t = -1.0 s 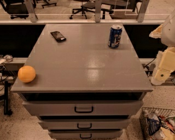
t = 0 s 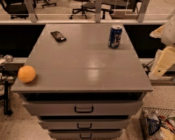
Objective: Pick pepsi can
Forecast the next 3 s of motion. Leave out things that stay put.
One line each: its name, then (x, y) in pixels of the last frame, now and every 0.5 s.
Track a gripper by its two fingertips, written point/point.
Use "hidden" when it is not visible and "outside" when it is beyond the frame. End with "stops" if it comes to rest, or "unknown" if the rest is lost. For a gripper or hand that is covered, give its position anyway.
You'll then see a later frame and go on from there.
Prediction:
blue Pepsi can: (115, 37) (115, 37) (115, 37) (115, 37) (115, 36) (116, 34) (118, 27)
robot gripper: (152, 77)/(151, 34) (141, 66)/(148, 32) (129, 54)/(141, 28) (117, 46)/(131, 27) (111, 41)/(122, 28) (110, 36)/(116, 28) (112, 29)/(117, 22)

